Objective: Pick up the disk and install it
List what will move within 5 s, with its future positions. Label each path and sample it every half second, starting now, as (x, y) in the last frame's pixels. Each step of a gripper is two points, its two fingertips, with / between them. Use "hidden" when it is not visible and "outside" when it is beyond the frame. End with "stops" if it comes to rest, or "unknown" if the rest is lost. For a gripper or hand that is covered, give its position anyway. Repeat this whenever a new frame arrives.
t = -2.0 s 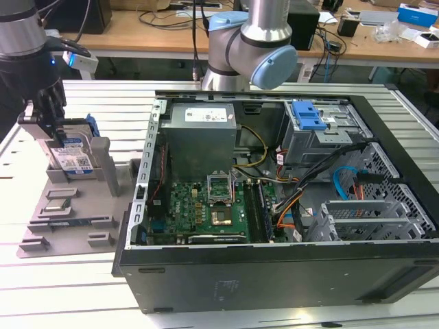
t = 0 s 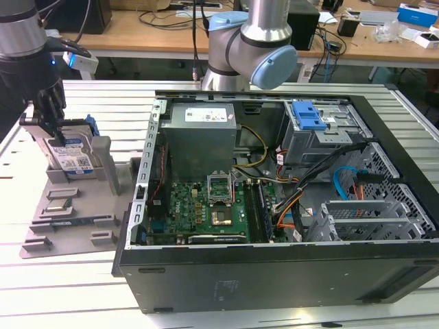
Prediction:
hard disk in blue caddy: (71, 149) (71, 147) (70, 145) (67, 141) (65, 137) (63, 133) (60, 127) (56, 117) (51, 105) (46, 93) (43, 84)
black two-finger gripper: (57, 145)/(59, 138) (56, 144)/(59, 137) (55, 141)/(58, 135) (54, 137)/(56, 130) (52, 132)/(54, 126) (50, 128)/(52, 121) (47, 122)/(49, 116) (41, 110)/(44, 104) (35, 97)/(39, 90) (29, 85)/(33, 78) (25, 75)/(30, 69)

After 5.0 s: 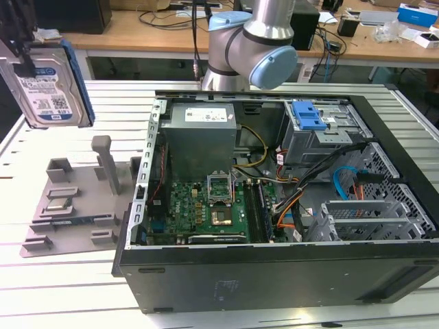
hard disk in blue caddy: (43, 84) (39, 75) (35, 62) (30, 48) (26, 37) (26, 31) (32, 31) (45, 32) (63, 32) (84, 33) (107, 34)
black two-finger gripper: (25, 75)/(30, 69) (20, 65)/(25, 58) (14, 51)/(19, 45) (8, 36)/(12, 30) (3, 24)/(8, 19) (3, 16)/(7, 12) (9, 16)/(14, 12) (23, 16)/(27, 12) (42, 17)/(46, 12) (66, 17)/(69, 13) (90, 18)/(93, 13)

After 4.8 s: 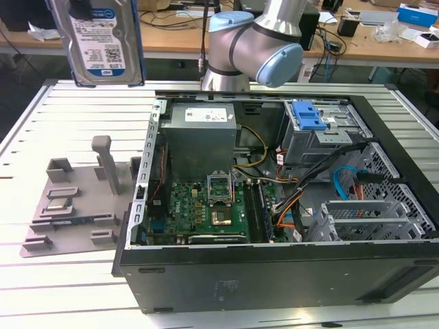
hard disk in blue caddy: (99, 34) (120, 34) (142, 35) (164, 35) (180, 35) (195, 36) (207, 36) (221, 37) (235, 37) (248, 38) (262, 38)
black two-finger gripper: (81, 18)/(84, 13) (104, 18)/(107, 14) (129, 19)/(130, 14) (153, 20)/(154, 15) (171, 20)/(172, 15) (187, 21)/(188, 16) (200, 21)/(200, 16) (215, 22)/(215, 17) (230, 22)/(229, 17) (245, 23)/(244, 18) (260, 23)/(258, 18)

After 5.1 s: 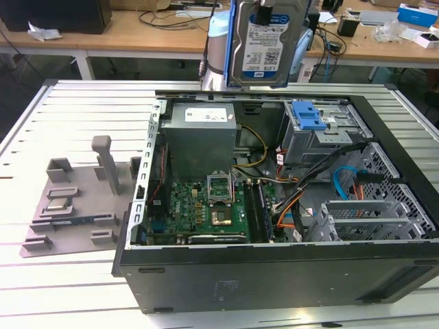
hard disk in blue caddy: (265, 38) (280, 39) (294, 39) (307, 39) (317, 40) (331, 40) (341, 41) (349, 41) (359, 41) (367, 42) (372, 42)
black two-finger gripper: (263, 23)/(261, 19) (278, 24)/(276, 19) (293, 25)/(291, 20) (307, 25)/(305, 20) (318, 25)/(316, 21) (334, 26)/(330, 21) (344, 26)/(340, 22) (352, 27)/(348, 22) (363, 28)/(359, 23) (372, 28)/(367, 23) (377, 28)/(372, 23)

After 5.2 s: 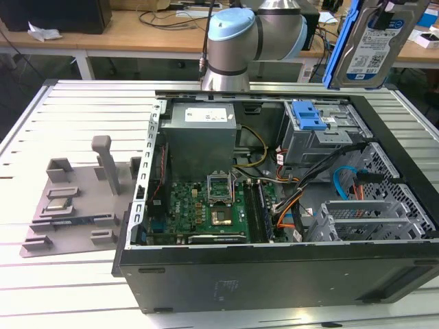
hard disk in blue caddy: (375, 42) (376, 44) (377, 46) (380, 50) (383, 54) (387, 57) (390, 61) (394, 66) (398, 70) (401, 74) (402, 76)
black two-finger gripper: (379, 28)/(375, 23) (381, 31)/(376, 26) (382, 34)/(377, 28) (385, 37)/(380, 32) (389, 41)/(384, 36) (393, 46)/(388, 40) (397, 50)/(392, 44) (402, 54)/(396, 48) (406, 59)/(401, 52) (410, 64)/(405, 57) (412, 67)/(406, 60)

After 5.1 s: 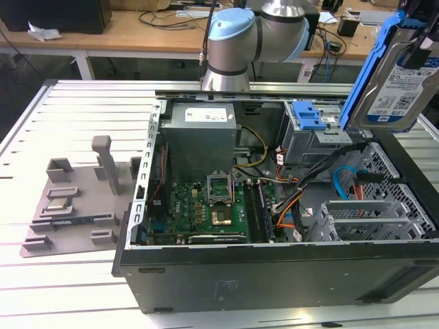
hard disk in blue caddy: (403, 77) (405, 84) (409, 93) (415, 104) (411, 118) (407, 132) (403, 147) (399, 161) (397, 167) stops
black two-finger gripper: (412, 67)/(407, 60) (415, 74)/(410, 67) (421, 83)/(416, 76) (429, 95)/(423, 86) (426, 111)/(420, 102) (423, 127)/(417, 118) (420, 143)/(414, 134) (416, 159)/(411, 149) (415, 165)/(409, 155) stops

